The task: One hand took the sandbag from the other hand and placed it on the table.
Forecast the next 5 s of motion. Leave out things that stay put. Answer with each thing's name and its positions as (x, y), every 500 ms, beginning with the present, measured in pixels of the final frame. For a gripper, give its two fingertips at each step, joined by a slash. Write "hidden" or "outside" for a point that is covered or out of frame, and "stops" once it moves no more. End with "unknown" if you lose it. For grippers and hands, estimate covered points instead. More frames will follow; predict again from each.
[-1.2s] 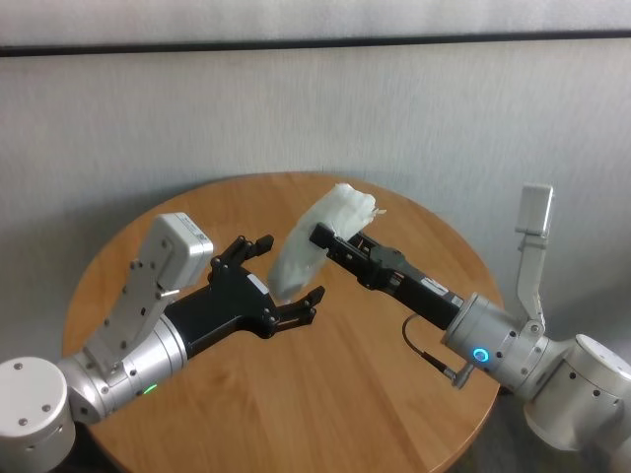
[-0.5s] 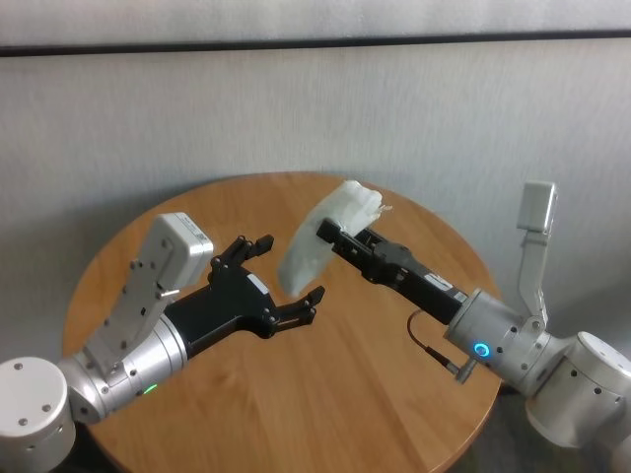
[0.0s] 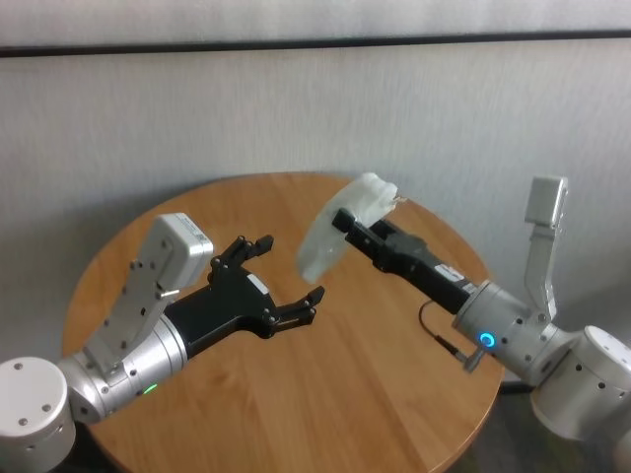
white sandbag: (344, 226) (378, 216) (399, 238) (414, 257) (424, 270) (433, 276) (436, 277) (436, 275) (435, 272) (435, 271) (441, 274)
robot's left gripper: (273, 229)/(321, 277) (265, 223)/(314, 269) (241, 209)/(293, 249) (226, 207)/(280, 244) stops
robot's right gripper: (339, 210)/(355, 209) (363, 207)/(382, 205) (384, 228)/(406, 223) (398, 246)/(421, 240) (403, 264)/(426, 256) (411, 271)/(435, 262) (420, 275)/(444, 268) (420, 279)/(444, 272) (416, 281)/(448, 271) (411, 283)/(453, 270) (411, 283)/(454, 269)

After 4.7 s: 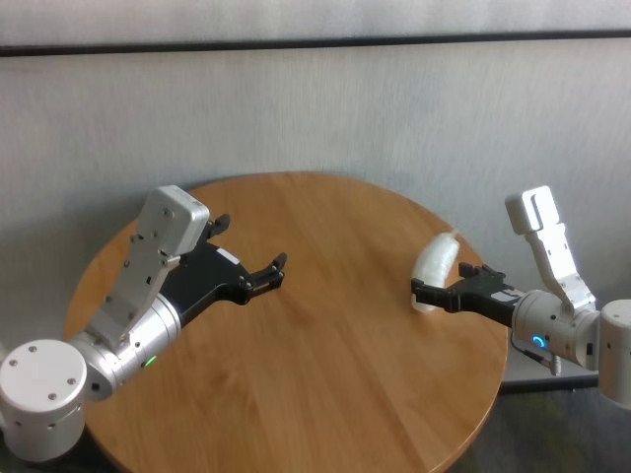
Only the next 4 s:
white sandbag: (435, 271) (445, 277) (454, 283) stops
robot's right gripper: (411, 283)/(454, 269) (411, 283)/(454, 269) (406, 275)/(450, 259) (392, 254)/(437, 232) (363, 231)/(409, 206) (339, 219)/(384, 193) (326, 224)/(370, 196) stops

